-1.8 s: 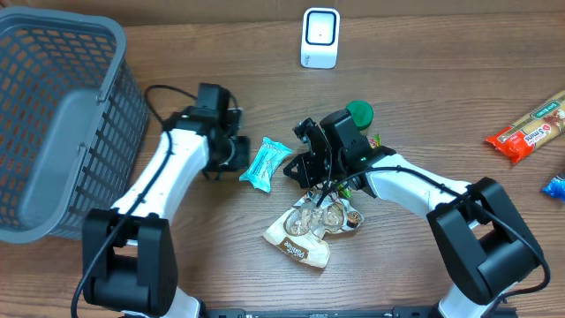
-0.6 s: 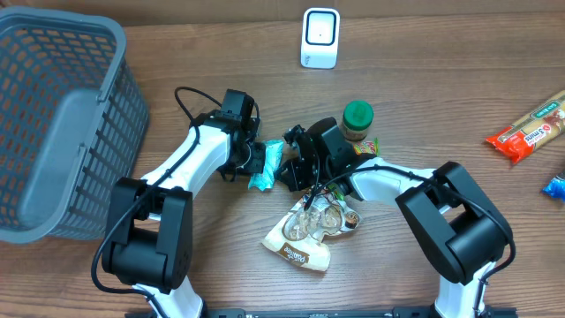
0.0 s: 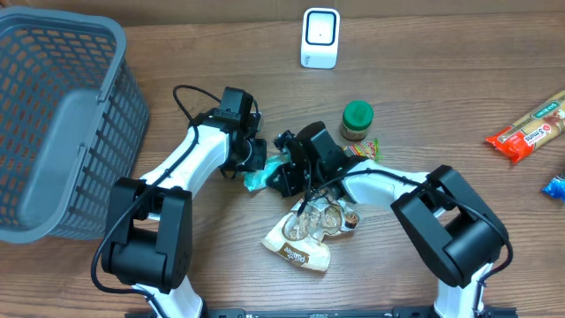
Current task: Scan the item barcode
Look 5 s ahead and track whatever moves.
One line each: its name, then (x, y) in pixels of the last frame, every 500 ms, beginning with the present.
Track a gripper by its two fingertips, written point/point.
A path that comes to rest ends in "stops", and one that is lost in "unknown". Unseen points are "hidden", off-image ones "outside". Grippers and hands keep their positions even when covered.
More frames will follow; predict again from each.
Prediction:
teal wipes packet: (267, 170) (272, 167) (270, 166) (266, 164) (270, 155) (279, 151) (279, 156) (273, 164) stops
robot's left gripper: (257, 164)/(257, 164) (257, 165)/(257, 165) (260, 165)/(260, 165) (258, 164)/(258, 164) (266, 152)/(266, 152) (267, 148)/(278, 148) (278, 154)/(278, 154) (256, 163)/(256, 163) (236, 149)/(236, 149) (238, 157)/(238, 157) (274, 171)/(274, 171)
robot's right gripper: (268, 182)/(268, 182) (287, 181)/(287, 181) (281, 172)/(281, 172) (270, 164)/(270, 164) (270, 151)/(270, 151) (280, 147)/(280, 147) (273, 145)/(273, 145) (258, 159)/(258, 159) (269, 156)/(269, 156) (347, 99)/(347, 99) (376, 124)/(376, 124)

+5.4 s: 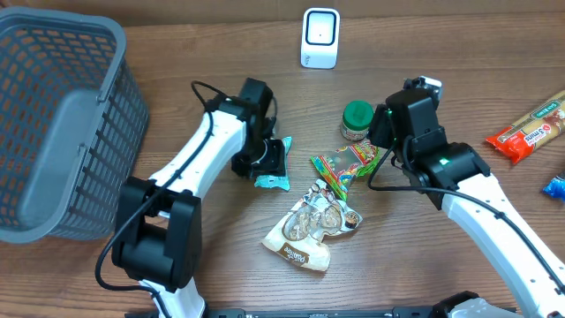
teal wipes packet: (274, 163) (275, 163) (274, 163) (273, 163) (269, 165) (269, 162) (288, 134) (298, 107) (311, 105) (326, 114) (328, 117)
robot's left gripper: (262, 175)/(285, 175) (255, 171)/(296, 176) (246, 167)/(284, 168) (260, 170)/(283, 172) (256, 172)/(278, 173) (265, 172)/(267, 172) (293, 150)/(295, 150) (296, 109)/(296, 109) (322, 119)/(322, 120) (331, 126)/(331, 127) (334, 129)/(334, 130)
robot's right gripper: (378, 113)/(406, 122) (370, 114)/(399, 122) (364, 116)/(393, 124) (360, 115)/(389, 123) (358, 116)/(386, 123) (353, 114)/(381, 120) (363, 101)/(386, 97) (377, 122)/(382, 95) (330, 120)/(335, 89) (329, 116)/(333, 87) (329, 114)/(333, 89)

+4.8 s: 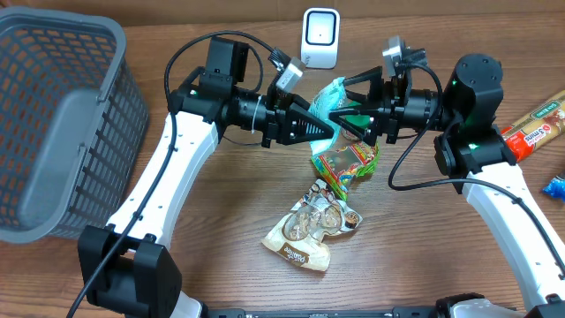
teal wipes packet: (327, 116) (330, 119) (332, 121) (332, 121) (334, 117) (341, 93) (338, 59) (333, 40) (328, 22) (320, 15) (324, 26)
robot's left gripper: (332, 128)/(332, 129) (337, 132)/(337, 133) (337, 132)/(337, 133) (339, 125)/(337, 142) (307, 112)/(314, 129) (242, 118)/(273, 124) (229, 126)/(267, 131) (252, 146)/(287, 154) (262, 153)/(297, 162) stops
robot's right gripper: (329, 114)/(333, 89) (330, 114)/(332, 92) (330, 112)/(331, 99) (330, 111)/(331, 100) (337, 103)/(338, 93) (344, 79)/(348, 73) (342, 32)/(348, 31) (333, 1)/(341, 0) outside outside (325, 11)/(332, 10)

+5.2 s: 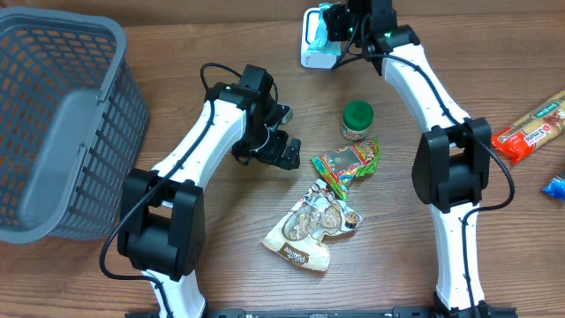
teal wipes packet: (325, 30) (439, 40) (526, 77) (553, 128) (558, 148) (556, 153) stops
beige and brown snack pouch: (309, 228) (309, 228) (309, 228) (309, 228) (309, 228) (309, 228) (309, 228) (309, 228) (309, 228) (308, 222) (291, 194)
robot's left gripper: (261, 156)/(297, 165) (262, 158)/(298, 167) (276, 167)/(311, 178) (288, 173)/(322, 187) (288, 171)/(323, 184) (276, 181)/(313, 197) (283, 217)/(316, 243) (291, 213)/(321, 242) (294, 220)/(323, 250) (286, 222)/(318, 248) (271, 195)/(305, 216)
robot's right gripper: (329, 14)/(335, 14) outside/(468, 1) outside outside outside outside (543, 33)/outside (528, 37)/outside stops

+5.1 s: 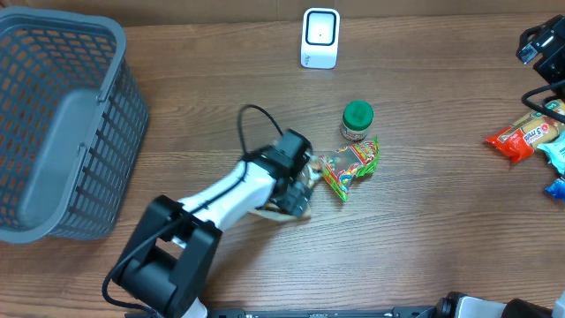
beige and brown snack pouch: (286, 186) (270, 172) (269, 171) (269, 171) (269, 171) (273, 173) (276, 175) (280, 178) (267, 177) (261, 175) (254, 170)
robot's left gripper: (263, 182)/(297, 201) (255, 166)/(289, 184) (265, 128)/(303, 149) (237, 160)/(281, 176) (240, 181)/(283, 193) (245, 177)/(286, 186) (247, 198)/(287, 205) (244, 203)/(284, 212) (236, 208)/(277, 207) (231, 207)/(271, 200) (227, 196)/(267, 187)
robot's right gripper: (525, 35)/(562, 73) (513, 31)/(551, 66) (506, 32)/(545, 65) (496, 41)/(537, 71) (473, 47)/(514, 73) (468, 46)/(509, 71) stops

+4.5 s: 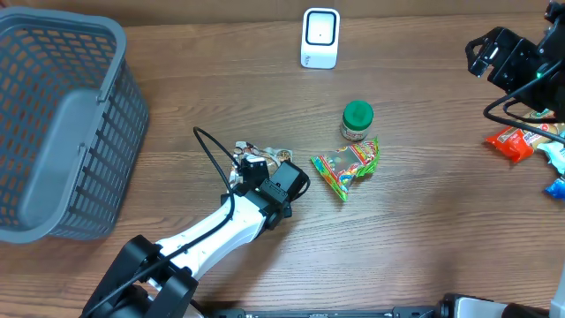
beige and brown snack pouch: (261, 175) (254, 170) (246, 163) (252, 164) (257, 164) (263, 161) (280, 150) (304, 129) (307, 123) (313, 108) (326, 97)
robot's left gripper: (231, 207)/(271, 200) (227, 196)/(267, 187) (227, 189)/(266, 182) (236, 188)/(267, 183) (245, 185)/(261, 183) (256, 179)/(257, 179) (273, 151)/(274, 151) (293, 139)/(293, 140) (297, 128)/(297, 128) (311, 119)/(311, 119) (323, 108)/(323, 108)
robot's right gripper: (467, 48)/(508, 73) (467, 48)/(508, 73) (467, 48)/(508, 73) (467, 48)/(508, 73) (467, 49)/(508, 74) (467, 49)/(508, 74) (467, 48)/(508, 72) (433, 67)/(469, 55) (444, 104)/(462, 68) (404, 122)/(411, 77) (370, 133)/(370, 74)

